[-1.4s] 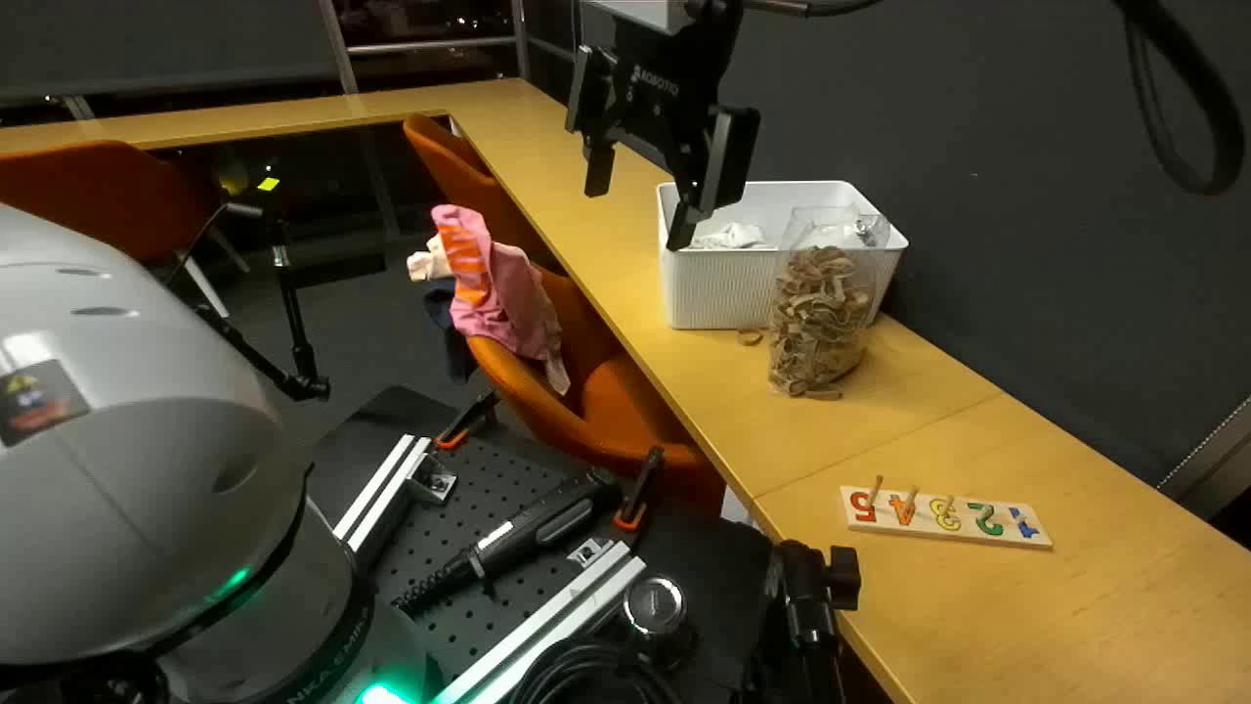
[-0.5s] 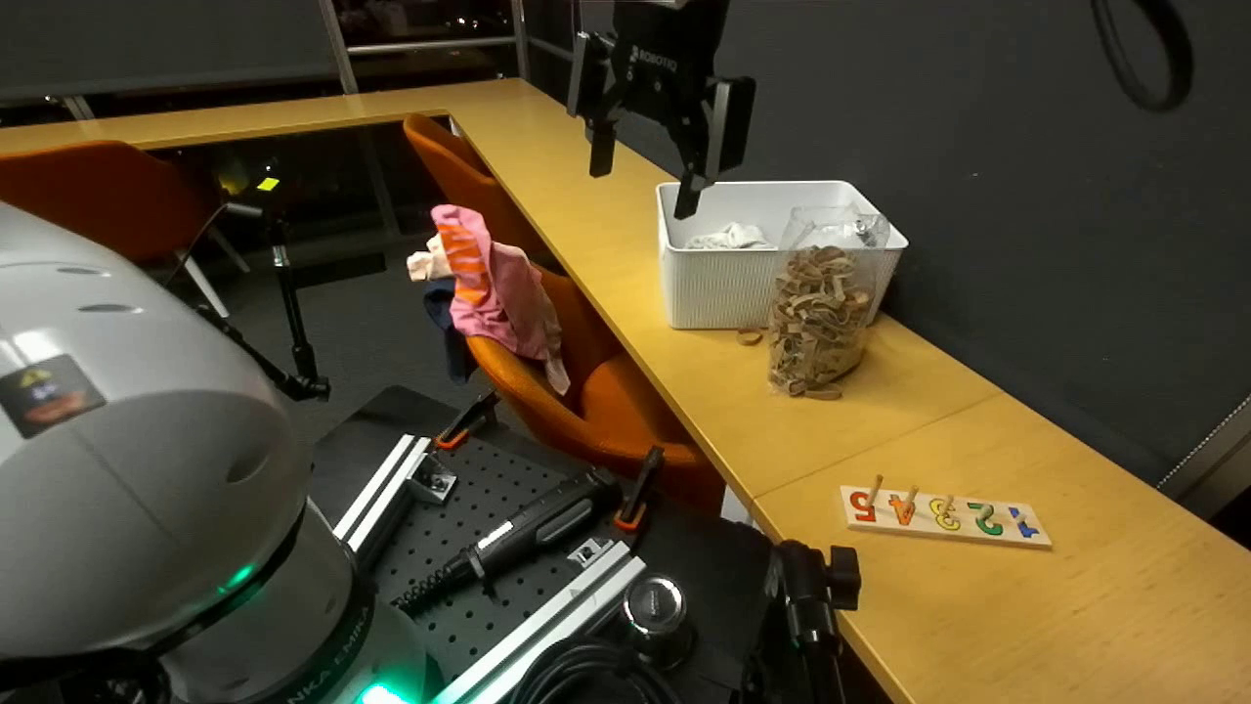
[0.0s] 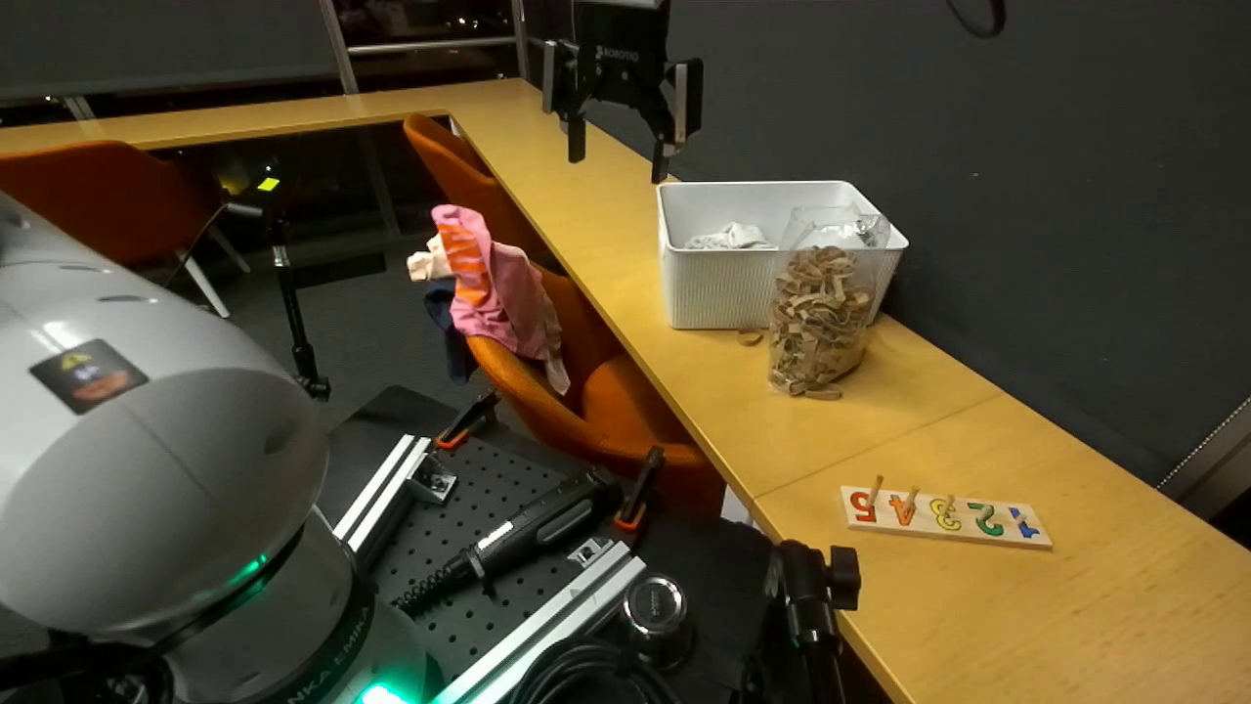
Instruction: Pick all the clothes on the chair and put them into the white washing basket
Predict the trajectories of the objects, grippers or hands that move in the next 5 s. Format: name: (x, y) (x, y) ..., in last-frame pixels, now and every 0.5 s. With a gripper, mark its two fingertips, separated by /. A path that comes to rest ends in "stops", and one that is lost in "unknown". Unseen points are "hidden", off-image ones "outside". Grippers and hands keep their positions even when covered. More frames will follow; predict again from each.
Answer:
gripper: (659, 179)/(583, 161) (668, 232)/(598, 218) (603, 254)/(541, 247) (566, 248)/(508, 256) (534, 221)/(481, 239) (533, 217)/(486, 232) (531, 205)/(485, 222) (471, 205)/(426, 231) (495, 216)/(459, 248) (498, 233)/(467, 265) (481, 251)/(468, 267)

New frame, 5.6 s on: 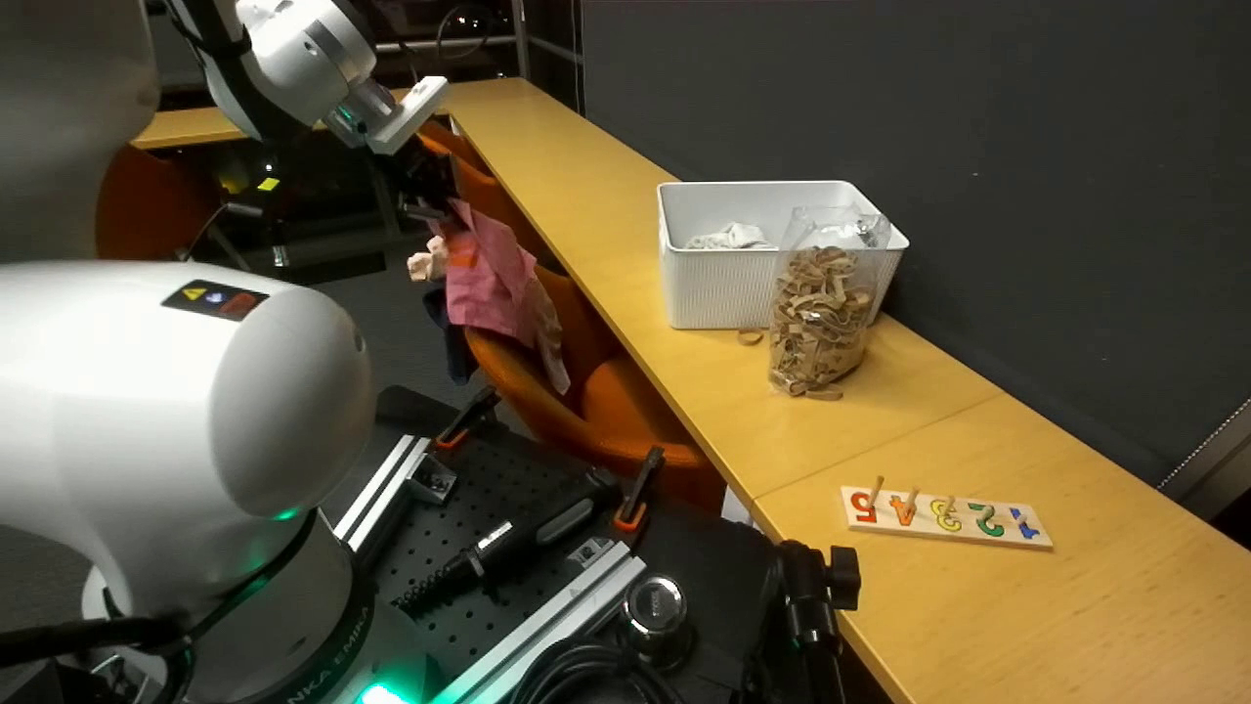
pink and orange shirt: (487, 272) (491, 180) (579, 121) (649, 143) (713, 159) (756, 174) (760, 206) (739, 242) stops
gripper: (469, 222)/(467, 224) (492, 126)/(490, 129) (593, 54)/(590, 58) (707, 61)/(703, 64) (728, 106)/(725, 109) (802, 114)/(799, 117) (758, 160)/(753, 164) (742, 150)/(712, 172) (638, 169)/(594, 194) (579, 189)/(539, 212) (582, 205)/(560, 228)

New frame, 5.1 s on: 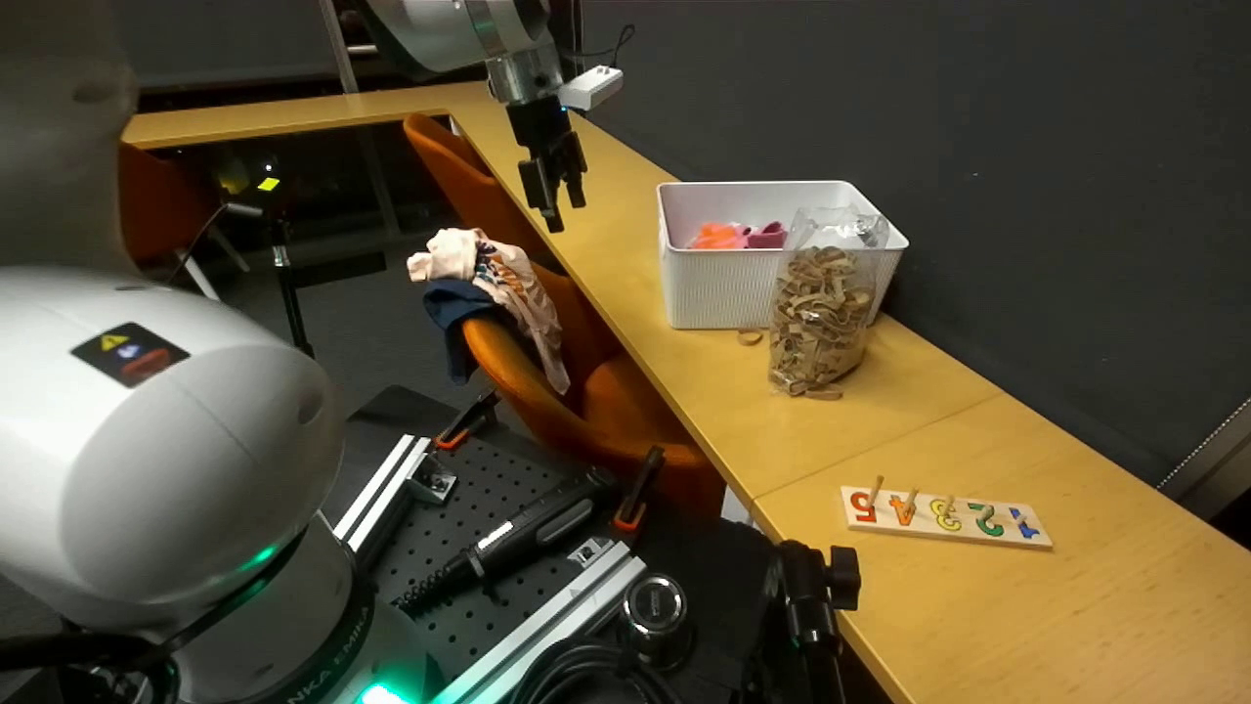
pale peach shirt: (498, 287) (498, 287) (498, 287) (498, 287) (498, 287) (498, 289) (497, 291) (497, 289) (497, 280) (565, 217) (633, 154)
navy blue garment: (457, 319) (457, 319) (457, 319) (457, 319) (457, 319) (457, 322) (457, 327) (459, 324) (459, 313) (529, 248) (599, 184)
gripper: (580, 206)/(560, 229) (584, 193)/(574, 217) (590, 183)/(600, 215) (547, 206)/(559, 240) (516, 228)/(526, 257) (490, 266)/(501, 291) (473, 284)/(479, 303) (479, 291)/(481, 298) (490, 273)/(491, 277) (538, 186)/(538, 190) (616, 85)/(614, 89)

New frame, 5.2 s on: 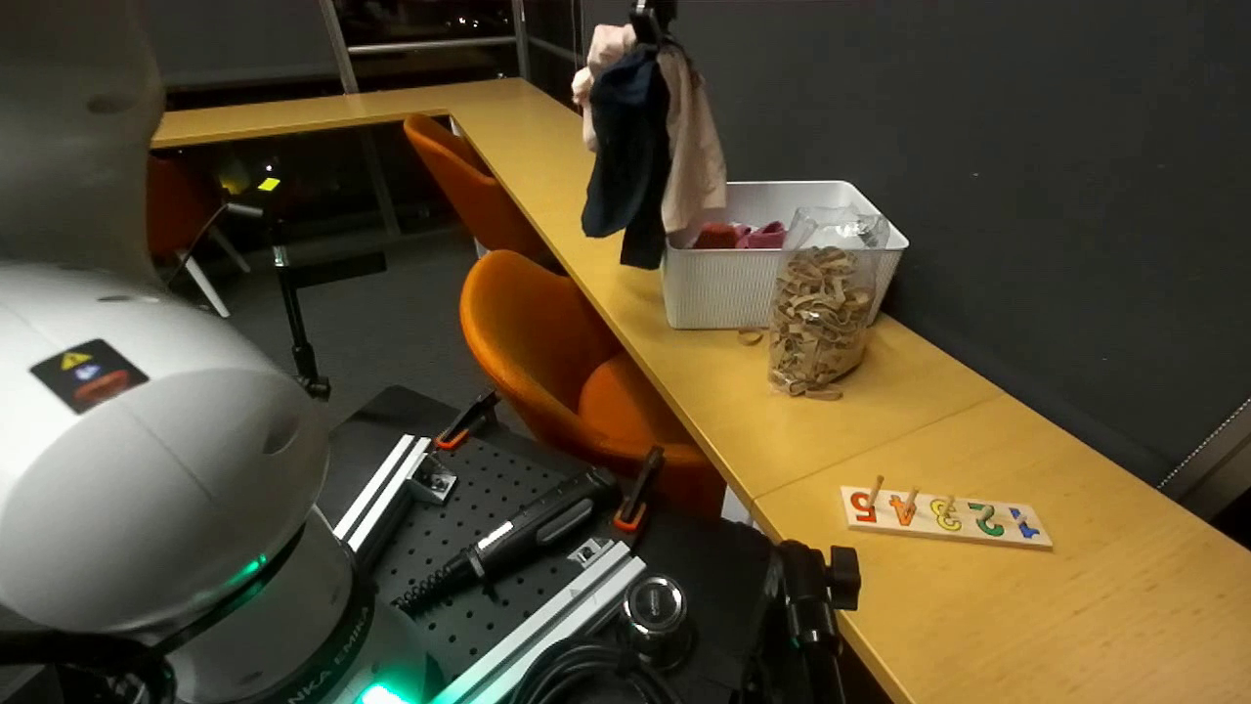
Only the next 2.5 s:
pale peach shirt: (661, 129) (691, 158) (721, 188) (744, 212) (743, 219) (741, 225)
navy blue garment: (628, 158) (655, 181) (683, 203) (705, 222) stops
gripper: (660, 61)/(658, 65) (761, 79)/(757, 84) (770, 157)/(765, 161) (729, 197)/(725, 201) (727, 220)/(718, 228) (722, 180)/(696, 203)

